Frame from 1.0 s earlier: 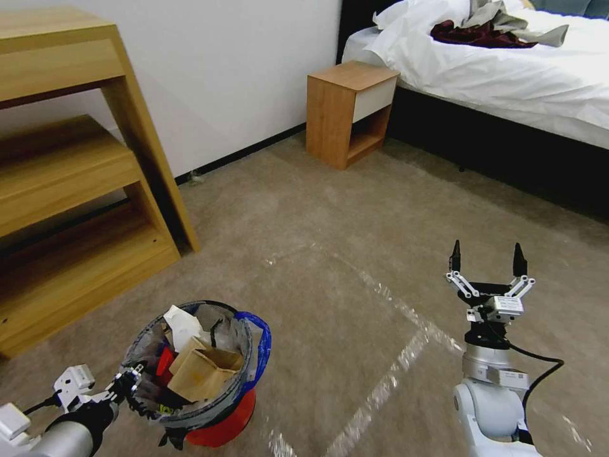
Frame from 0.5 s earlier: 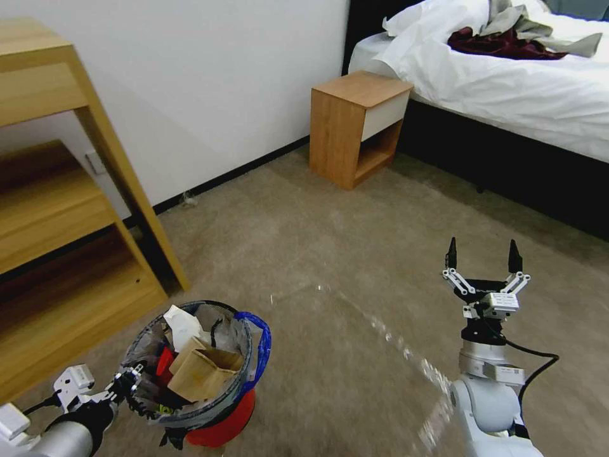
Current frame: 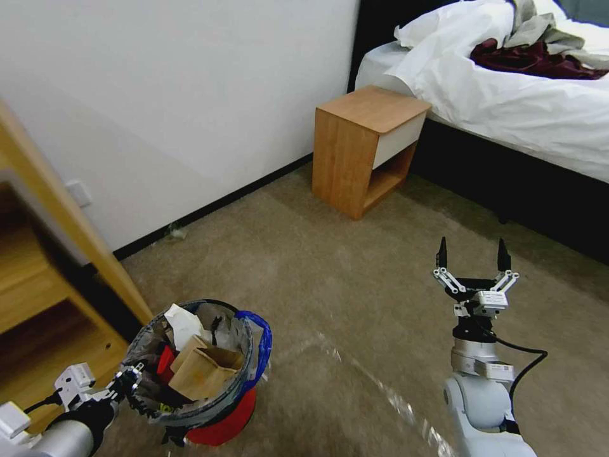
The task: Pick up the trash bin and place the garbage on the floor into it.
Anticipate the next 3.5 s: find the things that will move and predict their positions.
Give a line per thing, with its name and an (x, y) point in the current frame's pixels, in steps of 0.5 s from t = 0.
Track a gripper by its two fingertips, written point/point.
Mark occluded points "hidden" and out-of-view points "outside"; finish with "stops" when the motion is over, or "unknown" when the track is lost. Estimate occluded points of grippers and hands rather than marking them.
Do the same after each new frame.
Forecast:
red trash bin with grey liner: (198, 370) (196, 367) (195, 364) (194, 361) stops
robot's right gripper: (503, 242)/(445, 240) (498, 238)/(442, 235) (495, 234)/(440, 231) (489, 230)/(434, 228) (495, 228)/(440, 226) (497, 229)/(441, 227) (494, 233)/(439, 231) (498, 234)/(442, 232)

